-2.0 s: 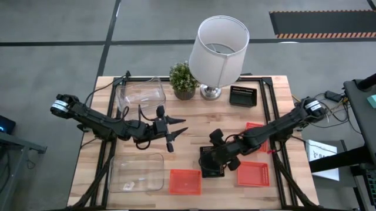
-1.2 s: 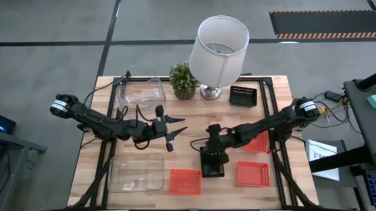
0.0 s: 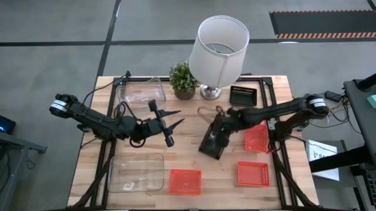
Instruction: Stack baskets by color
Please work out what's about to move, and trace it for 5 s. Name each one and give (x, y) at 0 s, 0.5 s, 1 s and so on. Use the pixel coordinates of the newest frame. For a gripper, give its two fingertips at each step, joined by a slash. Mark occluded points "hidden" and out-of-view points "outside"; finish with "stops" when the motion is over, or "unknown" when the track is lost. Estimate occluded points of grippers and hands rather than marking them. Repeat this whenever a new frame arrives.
black plastic basket: (214, 143) (227, 114) (240, 96) stops
robot's left gripper: (182, 111)/(184, 118) (177, 104)/(180, 109) (176, 103)/(180, 109) (176, 104)/(180, 109) (176, 104)/(180, 109) (176, 104)/(180, 109) (176, 104)/(180, 110) (178, 108)/(181, 114) (187, 131)/(188, 138) (196, 145)/(196, 152) (192, 156)/(192, 161)
robot's right gripper: (218, 130)/(218, 130) (236, 107)/(236, 107) (252, 92)/(252, 92) (256, 87)/(256, 87) (252, 90)/(257, 89) (255, 92)/(257, 92) (256, 94)/(256, 94) (243, 106)/(243, 106) (238, 131)/(238, 131) (245, 144)/(246, 141) (242, 143)/(247, 138)

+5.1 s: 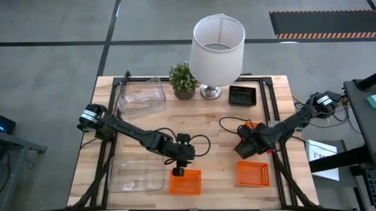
orange plastic basket: (255, 138) (255, 132) (255, 135) (254, 134) (243, 127) (237, 126) (237, 127) (229, 131) (216, 136) (203, 142) (197, 144)
orange plastic basket: (185, 182) (185, 182) (185, 182) (185, 182) (185, 182) (185, 182) (192, 164) (195, 155) (196, 151) (196, 148) (196, 148)
robot's left gripper: (192, 156)/(191, 162) (189, 165)/(188, 171) (189, 166)/(188, 171) (190, 164)/(189, 170) (190, 168)/(189, 174) (190, 168)/(189, 173) (194, 156)/(194, 157) (197, 136)/(197, 137) (197, 130)/(198, 135) (190, 127)/(191, 133) (178, 115)/(181, 120)
robot's right gripper: (242, 143)/(247, 138) (242, 144)/(247, 139) (242, 144)/(247, 139) (242, 141)/(245, 139) (241, 138)/(241, 138) (235, 139)/(235, 139) (236, 140)/(236, 140) (235, 141)/(235, 141) (230, 146)/(230, 146) (212, 152)/(212, 152) (204, 153)/(204, 153)

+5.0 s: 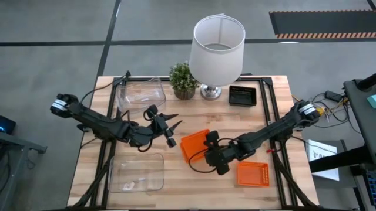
robot's left gripper: (178, 115)/(181, 120) (178, 116)/(181, 121) (178, 116)/(181, 122) (184, 129)/(186, 134) (186, 160)/(186, 167) (166, 187)/(167, 193) (142, 193)/(142, 199) (138, 191)/(138, 197) (139, 189)/(140, 195) (139, 184)/(140, 195) (141, 186)/(141, 194)
robot's right gripper: (204, 153)/(204, 153) (201, 155)/(201, 154) (201, 155)/(200, 150) (204, 154)/(204, 154) (213, 146)/(213, 146) (216, 145)/(216, 145) stops

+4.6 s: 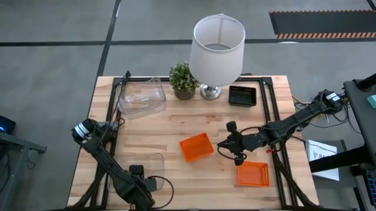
clear plastic bin: (137, 173) (136, 172) (135, 173) (139, 164) (147, 146) (156, 126) (160, 102) (156, 82) (151, 80) (142, 84) (136, 89)
robot's left gripper: (139, 183)/(139, 195) (141, 187)/(141, 193) (143, 191)/(143, 191) (148, 184)/(148, 184) (159, 169)/(159, 169) (164, 148)/(164, 148) (168, 127)/(168, 127) (159, 94)/(159, 94) (157, 90)/(157, 90) (148, 93)/(148, 93) (142, 101)/(142, 101)
robot's right gripper: (218, 145)/(218, 145) (218, 145)/(218, 145) (218, 145)/(218, 145) (219, 145)/(219, 145) (224, 145)/(224, 145) (229, 141)/(229, 141) stops

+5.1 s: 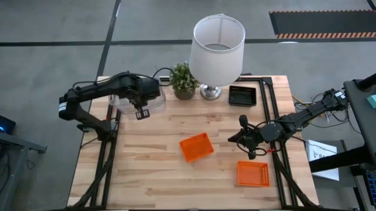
clear plastic bin: (135, 90) (136, 91) (136, 92) (137, 92) (137, 92) (138, 95) stops
robot's left gripper: (142, 101)/(142, 101) (144, 101)/(144, 101) (144, 101)/(144, 101) (144, 101)/(144, 101) (144, 99)/(144, 99) (143, 102)/(143, 102) (145, 102)/(145, 102) (145, 101)/(146, 105) (163, 103)/(165, 107) (191, 123)/(191, 127) (194, 127)/(194, 131)
robot's right gripper: (229, 139)/(229, 139) (229, 139)/(229, 139) (229, 140)/(229, 139) (229, 140)/(229, 139) (229, 140)/(229, 139) (229, 140)/(229, 139) (229, 140)/(229, 139) (229, 140)/(229, 140) (229, 140)/(229, 140) (229, 140)/(229, 140) (233, 157)/(233, 157)

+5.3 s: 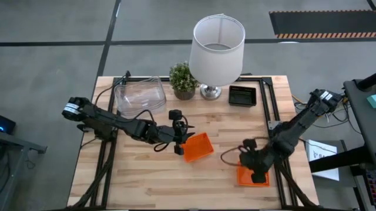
orange plastic basket: (253, 174) (253, 174) (253, 174) (241, 164) (229, 153) (216, 143) (201, 140) (198, 141) (198, 142) (197, 144) (197, 147)
robot's left gripper: (194, 127)/(194, 132) (193, 129)/(193, 134) (192, 135)/(192, 140) (190, 137)/(190, 142) (181, 139)/(181, 143) (176, 141)/(177, 146) (170, 140)/(170, 145) (164, 135)/(164, 140) (163, 135)/(164, 140) (163, 135)/(164, 140) (165, 143)/(165, 148)
robot's right gripper: (242, 167)/(242, 167) (255, 191)/(254, 189) (257, 192)/(255, 185) (253, 186)/(253, 185) (246, 165)/(246, 165) (223, 153)/(223, 153) (206, 147)/(206, 147) (203, 149)/(203, 149) (203, 151)/(203, 150) (203, 155)/(202, 151) (207, 151)/(207, 151)

